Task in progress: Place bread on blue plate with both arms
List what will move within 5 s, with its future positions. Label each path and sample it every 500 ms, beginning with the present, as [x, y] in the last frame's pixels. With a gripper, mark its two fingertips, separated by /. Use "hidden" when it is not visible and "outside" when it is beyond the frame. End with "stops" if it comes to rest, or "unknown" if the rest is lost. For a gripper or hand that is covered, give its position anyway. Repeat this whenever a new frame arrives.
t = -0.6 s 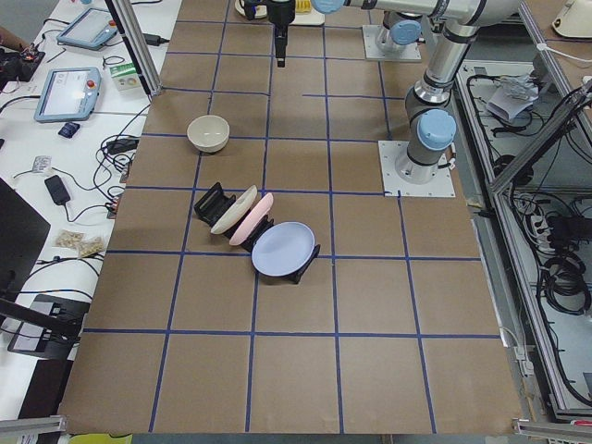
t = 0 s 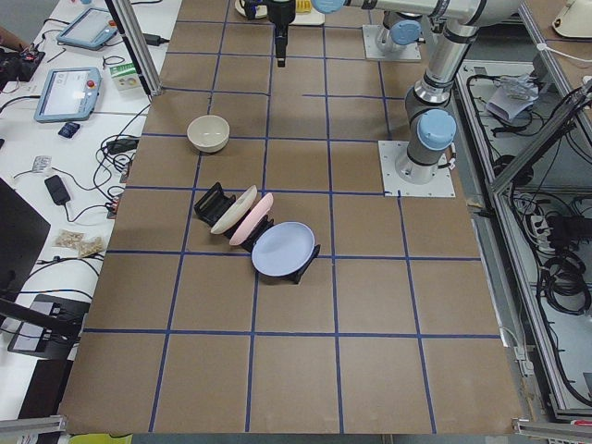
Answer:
blue plate: [283, 249] [283, 249] [283, 249] [283, 249] [283, 249] [283, 249] [283, 249] [283, 248] [284, 245] [286, 238] [297, 212]
right gripper: [281, 67]/[281, 63] [286, 125]/[286, 120] [291, 184]/[290, 176] [287, 235]/[286, 225] [274, 277]/[275, 266] [268, 295]/[270, 283] [266, 295]/[269, 284] [266, 294]/[268, 284] [266, 289]/[268, 282] [268, 279]/[269, 276] [279, 253]/[280, 249]

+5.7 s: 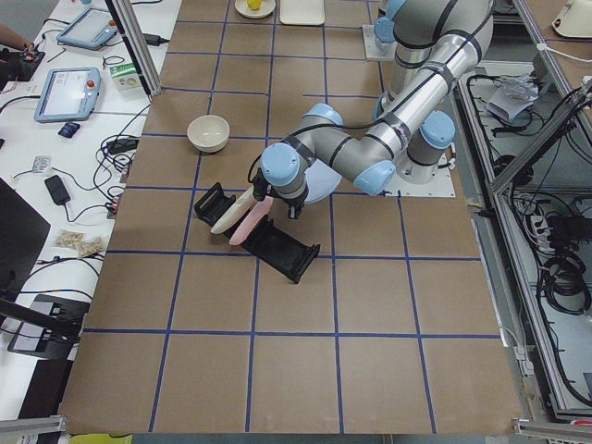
blue plate: [311, 179] [301, 141] [288, 110] [272, 91] [269, 87] [273, 90] stops
yellow ridged bread: hidden hidden hidden [281, 1] [278, 10] [274, 22] [273, 40] [274, 65] [276, 84] [278, 89] [278, 91]
right gripper: [292, 218]/[293, 215] [288, 176]/[289, 173] [283, 141]/[283, 138] [274, 120]/[274, 116] [271, 111]/[271, 107] [270, 109]/[271, 105] [271, 99]/[272, 94] [274, 80]/[274, 74] [276, 66]/[276, 60] stops
left gripper: outside outside outside [284, 5]/[284, 0] [281, 14]/[281, 9] [277, 27]/[277, 21] [276, 46]/[276, 39] [277, 70]/[277, 63] [279, 89]/[279, 81] [280, 95]/[279, 85] [277, 83]/[277, 73]

